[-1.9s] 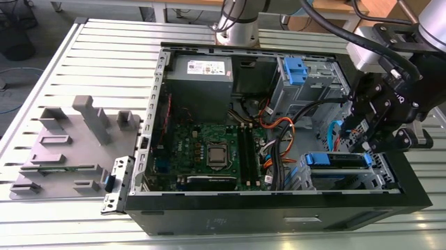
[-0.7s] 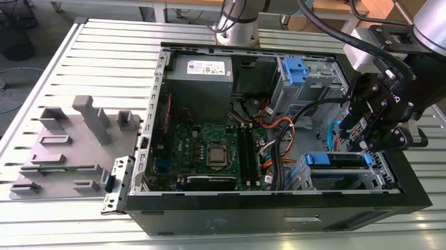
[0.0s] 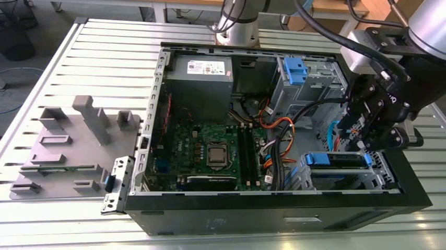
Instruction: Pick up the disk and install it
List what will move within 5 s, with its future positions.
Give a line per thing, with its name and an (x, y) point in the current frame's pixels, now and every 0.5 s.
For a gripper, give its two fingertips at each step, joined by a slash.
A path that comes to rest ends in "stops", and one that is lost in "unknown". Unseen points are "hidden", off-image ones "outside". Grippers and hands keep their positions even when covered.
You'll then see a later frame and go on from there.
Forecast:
black robot gripper: (339, 134)/(346, 149) (337, 131)/(345, 150) (335, 129)/(344, 151) (334, 129)/(343, 151) (334, 133)/(341, 148) stops

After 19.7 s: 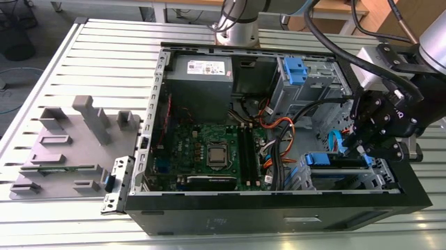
black robot gripper: (343, 144)/(346, 153) (345, 143)/(348, 153) (346, 143)/(350, 152) (348, 142)/(352, 152) (350, 142)/(354, 151) (350, 142)/(354, 151) (350, 142)/(354, 151) (350, 142)/(354, 151) (350, 142)/(354, 151) (349, 139)/(353, 149) (348, 136)/(352, 146)

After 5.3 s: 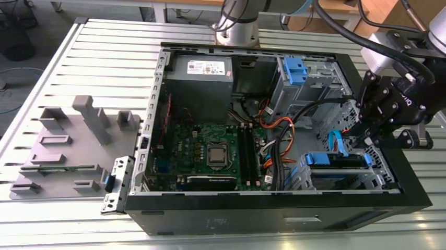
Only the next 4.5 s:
black robot gripper: (348, 134)/(352, 145) (345, 129)/(350, 141) (345, 127)/(350, 138) (347, 127)/(352, 138) (349, 127)/(354, 139) (352, 128)/(356, 139) (354, 129)/(358, 140) stops

